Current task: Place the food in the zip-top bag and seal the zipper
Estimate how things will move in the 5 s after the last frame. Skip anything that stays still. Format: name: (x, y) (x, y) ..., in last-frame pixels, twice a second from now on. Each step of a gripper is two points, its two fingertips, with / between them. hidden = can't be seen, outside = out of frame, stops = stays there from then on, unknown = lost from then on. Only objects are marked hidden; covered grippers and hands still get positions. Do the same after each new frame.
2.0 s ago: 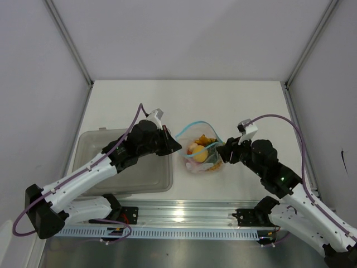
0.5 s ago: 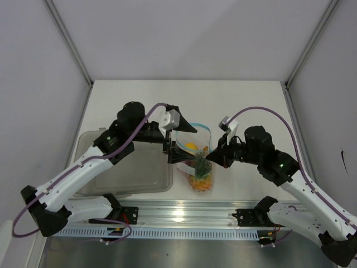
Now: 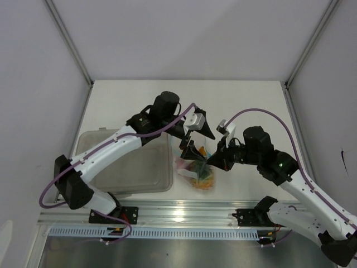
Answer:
clear zip-top bag of toy food: (195, 162) (197, 166) (197, 166) (194, 162) (191, 160) (191, 161) (190, 163) stops
robot's left gripper: (215, 140)/(208, 161) (212, 151)/(206, 167) (210, 155)/(208, 159) (203, 146)/(203, 146) (199, 149)/(199, 149) (199, 149)/(199, 149) (197, 135)/(201, 152) (207, 136)/(209, 146) (208, 141)/(209, 147) (210, 144)/(211, 149) (209, 149)/(209, 149)
robot's right gripper: (207, 161)/(207, 161) (209, 160)/(209, 160) (209, 161)/(209, 161) (208, 157)/(215, 150) (204, 153)/(211, 147) (199, 152)/(199, 152) (202, 155)/(202, 155) (201, 159)/(201, 159) stops

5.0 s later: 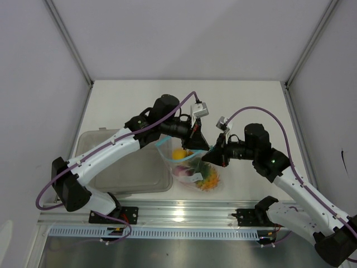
clear zip-top bag of toy food: (189, 162) (189, 162) (192, 161) (196, 163) (194, 165) (190, 166) (191, 167) (196, 167) (202, 166) (198, 168) (192, 174)
robot's left gripper: (209, 148)/(209, 148) (207, 151)/(207, 151) (208, 145)/(208, 145) (206, 147)/(206, 147) (207, 149)/(207, 149) (208, 151)/(208, 151) (206, 150)/(206, 150) (205, 150)/(205, 150) (200, 152)/(200, 152) stops
robot's right gripper: (202, 158)/(202, 158) (201, 157)/(201, 157) (209, 148)/(209, 148) (207, 151)/(207, 151) (201, 159)/(202, 157) (200, 159)/(201, 155) (200, 157)/(200, 157) (204, 150)/(204, 150) (206, 148)/(206, 148) (200, 158)/(201, 154) (197, 161)/(197, 161)

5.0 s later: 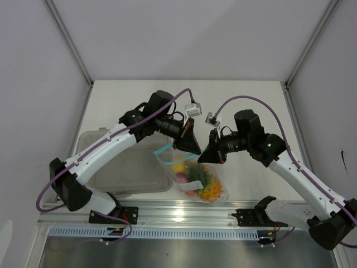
clear zip-top bag of toy food: (191, 174) (199, 168) (196, 169) (188, 173) (187, 177) (189, 167) (193, 166) (193, 166) (196, 163) (200, 155) (205, 147)
robot's left gripper: (201, 153)/(201, 153) (200, 151)/(200, 151) (193, 156)/(193, 156) (194, 157)/(194, 157) (193, 159)/(193, 159) (193, 154)/(193, 154) (182, 157)/(182, 157) (170, 159)/(170, 159) (157, 160)/(157, 160) (169, 156)/(171, 157) (172, 123)/(189, 130)
robot's right gripper: (198, 161)/(198, 161) (207, 149)/(207, 149) (214, 144)/(214, 143) (194, 168)/(195, 160) (191, 167)/(191, 167) (204, 152)/(204, 152) (214, 147)/(214, 147) (216, 147)/(216, 147) (216, 148)/(216, 148) (219, 146)/(219, 146) (229, 129)/(231, 130)

